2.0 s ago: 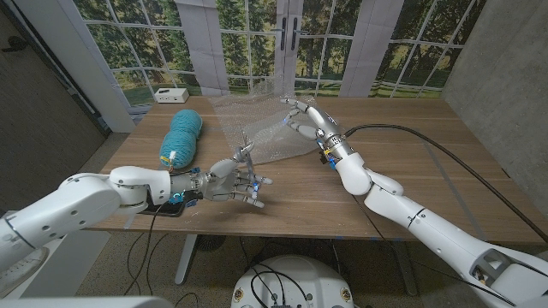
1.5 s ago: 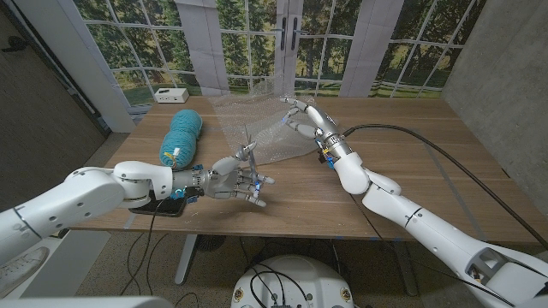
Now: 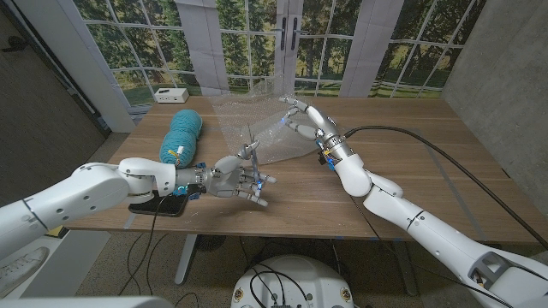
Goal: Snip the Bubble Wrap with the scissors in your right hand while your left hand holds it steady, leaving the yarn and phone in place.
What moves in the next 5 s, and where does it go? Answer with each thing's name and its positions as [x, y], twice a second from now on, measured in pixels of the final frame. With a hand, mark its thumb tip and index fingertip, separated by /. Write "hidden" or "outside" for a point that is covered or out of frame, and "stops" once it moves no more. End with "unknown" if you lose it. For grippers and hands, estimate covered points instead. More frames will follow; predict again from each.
scissors: [254, 161] [257, 163] [259, 163] [262, 163] [264, 163] [266, 163] [268, 162] [270, 160] [272, 159] [273, 156] [273, 154]
left robot hand: [259, 142]/[276, 181] [261, 145]/[277, 185] [264, 146]/[280, 186] [266, 146]/[282, 187] [268, 146]/[284, 187] [270, 146]/[286, 186] [272, 145]/[288, 185] [274, 144]/[289, 184] [275, 143]/[290, 182] [274, 149]/[289, 180] [273, 156]/[288, 178]

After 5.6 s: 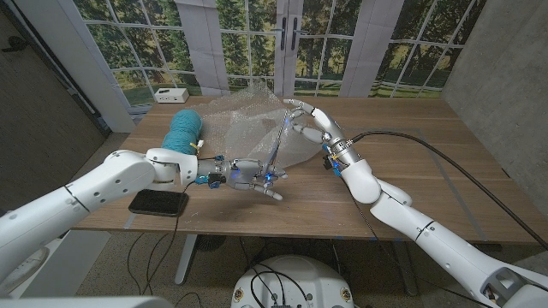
scissors: [274, 151] [272, 149] [270, 146] [271, 143] [271, 143] [270, 142] [268, 139] [265, 137] [258, 137] stops
left robot hand: [271, 164]/[287, 176] [268, 162]/[284, 173] [266, 160]/[283, 169] [268, 156]/[285, 165] [269, 154]/[284, 164] [267, 153]/[282, 163] [266, 151]/[280, 161] [265, 149]/[278, 159] [258, 146]/[271, 158] stops
right robot hand: [290, 125]/[283, 101] [289, 125]/[282, 101] [288, 126]/[281, 102] [286, 128]/[281, 106] [288, 128]/[281, 107] [288, 127]/[281, 106] [287, 127]/[280, 107] [287, 127]/[279, 107] [283, 127]/[275, 107] [279, 126]/[272, 105] [277, 125]/[269, 104]

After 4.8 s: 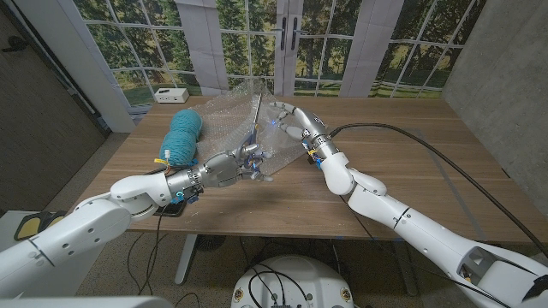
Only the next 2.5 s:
left robot hand: [257, 145]/[267, 154] [255, 142]/[277, 156] [255, 144]/[280, 157] [254, 143]/[280, 157] [249, 140]/[275, 154] [243, 139]/[271, 152]

